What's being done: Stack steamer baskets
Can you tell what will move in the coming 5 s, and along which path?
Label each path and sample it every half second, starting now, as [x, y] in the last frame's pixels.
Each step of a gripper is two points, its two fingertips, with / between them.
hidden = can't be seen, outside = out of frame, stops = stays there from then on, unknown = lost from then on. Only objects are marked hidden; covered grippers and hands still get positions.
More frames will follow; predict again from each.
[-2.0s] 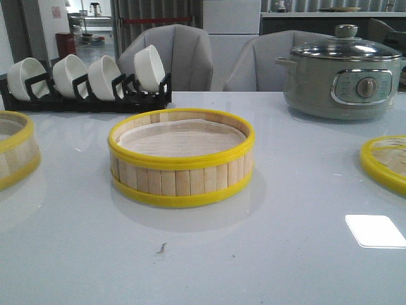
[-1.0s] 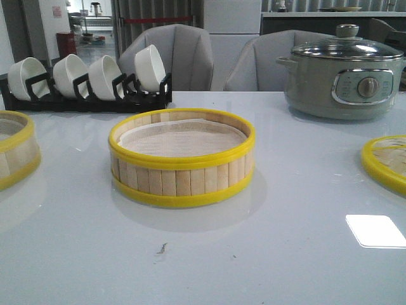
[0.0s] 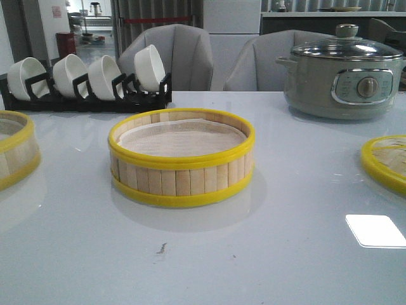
bamboo steamer basket with yellow rims: [15, 150] [15, 150] [15, 150] [15, 150] [15, 147] [32, 121] [87, 98] [161, 114] [177, 118] [178, 119] [180, 120]
left gripper: outside outside outside outside [31, 148]/[12, 147] [64, 112]/[56, 111] [147, 86]/[138, 86] [229, 114]/[218, 112] [250, 119]/[237, 117] [257, 119]/[238, 117] [265, 120]/[238, 118]

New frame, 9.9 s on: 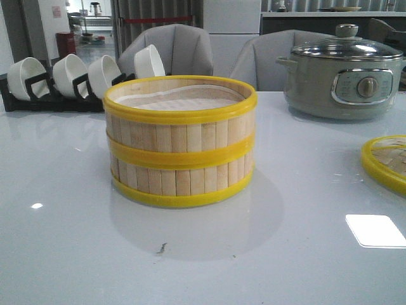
woven steamer lid with yellow rim: [388, 163] [388, 163] [388, 163] [388, 163] [388, 163] [382, 131] [362, 47] [212, 29] [186, 79] [180, 88] [179, 91]
right gripper: outside outside outside outside outside outside [363, 25]/[382, 23] [210, 3]/[229, 3] [181, 54]/[200, 53] [172, 63]/[191, 62] [170, 67]/[190, 65]

